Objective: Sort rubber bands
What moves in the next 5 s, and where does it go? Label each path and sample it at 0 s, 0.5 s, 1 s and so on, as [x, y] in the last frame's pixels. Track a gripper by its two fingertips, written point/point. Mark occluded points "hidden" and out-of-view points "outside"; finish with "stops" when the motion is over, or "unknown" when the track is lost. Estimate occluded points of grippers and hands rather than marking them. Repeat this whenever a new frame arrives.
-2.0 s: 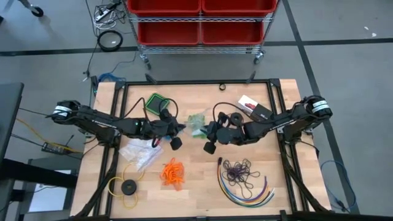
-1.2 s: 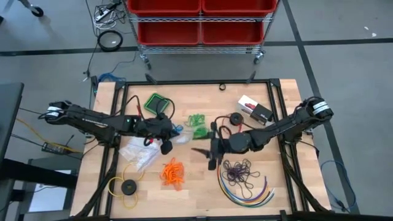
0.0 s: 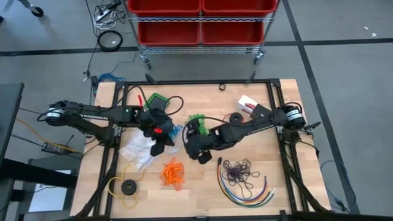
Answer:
clear zip bag: [168, 145] [171, 145] [176, 142] [180, 140] [182, 139] stops
robot's left gripper: [174, 145]/[174, 145] [176, 148]/[176, 148] [177, 135]/[177, 135] [180, 129]/[180, 129] [184, 129]/[184, 132] [183, 124]/[185, 133] [165, 112]/[168, 121] [166, 124]/[167, 132] [170, 126]/[170, 126] [171, 117]/[171, 117] [172, 121]/[172, 121]
robot's right gripper: [189, 142]/[187, 138] [185, 140]/[184, 135] [193, 139]/[193, 139] [185, 147]/[185, 147] [185, 149]/[185, 149] [185, 149]/[185, 149] [191, 148]/[191, 148] [193, 151]/[193, 151] stops

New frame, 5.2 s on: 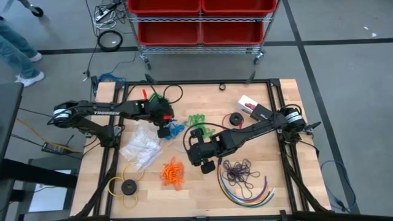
clear zip bag: [184, 142] [184, 142] [184, 142] [184, 142] [184, 142] [184, 141] [183, 141] [183, 139] [183, 139] [183, 139] [193, 137]
robot's left gripper: [171, 121]/[171, 121] [171, 123]/[171, 125] [171, 124]/[171, 126] [169, 123]/[169, 126] [171, 116]/[171, 116] [169, 111]/[169, 111] [176, 117]/[176, 117] [184, 130]/[184, 130] [186, 135]/[186, 135] stops

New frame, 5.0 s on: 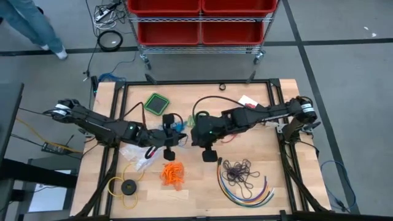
clear zip bag: [193, 137] [196, 137] [198, 138] [198, 139] [198, 139] [198, 139] [198, 139] [198, 139] [198, 139] [201, 140] [207, 144]
blue rubber band: [177, 129] [177, 129] [177, 129] [177, 129] [177, 129] [177, 129] [177, 130] [184, 135] [190, 139] [193, 140] [192, 142]
robot's left gripper: [187, 135]/[187, 136] [188, 134]/[188, 142] [175, 128]/[175, 135] [169, 131]/[169, 136] [168, 130]/[168, 133] [169, 130]/[169, 130] [174, 125]/[174, 125] [184, 130]/[184, 130] [188, 139]/[188, 139] [190, 134]/[190, 135] [190, 143]/[189, 144]
robot's right gripper: [193, 145]/[193, 145] [196, 141]/[196, 141] [199, 139]/[199, 139] [197, 139]/[197, 139] stops

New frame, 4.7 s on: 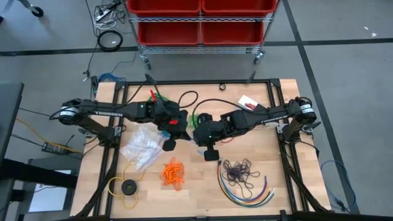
clear zip bag: [203, 141] [211, 145] [214, 147] [217, 146] [218, 146] [217, 147] [213, 153] [209, 160] [205, 165] [202, 169] [199, 173]
robot's right gripper: [197, 142]/[197, 142] [195, 142]/[195, 142] [219, 137]/[219, 137] [234, 133]/[234, 133] [232, 136]/[233, 133] [227, 140]/[228, 136] [225, 147]/[225, 145] [224, 155]/[224, 153] [221, 163]/[221, 160] [216, 170]/[215, 168] [216, 171]/[216, 169]

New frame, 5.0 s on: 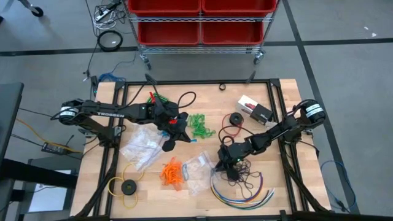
clear zip bag: [199, 173] [200, 171] [199, 170] [198, 171] [196, 173] [196, 174] [196, 174] [195, 174] [198, 162] [201, 150] [199, 147]
blue rubber band: [193, 141] [193, 141] [193, 141] [193, 140] [193, 140] [193, 140] [194, 139] [195, 138] [196, 138] [199, 138] [206, 141]
robot's left gripper: [190, 141]/[190, 142] [190, 141]/[190, 142] [191, 141]/[190, 142] [191, 141]/[190, 142] [191, 141]/[191, 141] [191, 141]/[191, 141] [192, 140]/[192, 141] [192, 139]/[192, 140] [192, 138]/[192, 139] [198, 134]/[198, 135] [205, 142]/[205, 142]
robot's right gripper: [216, 171]/[216, 169] [217, 168]/[217, 166] [214, 164]/[213, 163] [213, 166]/[212, 164] [209, 169]/[208, 167] [207, 173]/[206, 170] [206, 169]/[205, 166] [201, 169]/[201, 169] [208, 156]/[208, 156] [210, 145]/[210, 145] [208, 141]/[208, 141]

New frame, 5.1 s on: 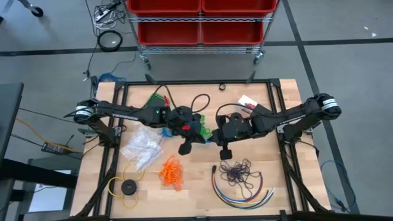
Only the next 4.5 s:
blue rubber band: [207, 141] [208, 142] [206, 144] hidden hidden [184, 130] [182, 129] hidden hidden hidden
robot's left gripper: [205, 142]/[205, 142] [205, 142]/[205, 143] [204, 144]/[204, 145] [188, 133]/[188, 134] [175, 129]/[176, 130] [183, 127]/[184, 134] [179, 120]/[180, 128] [189, 128]/[189, 138] [197, 138]/[195, 147] [199, 136]/[198, 143]

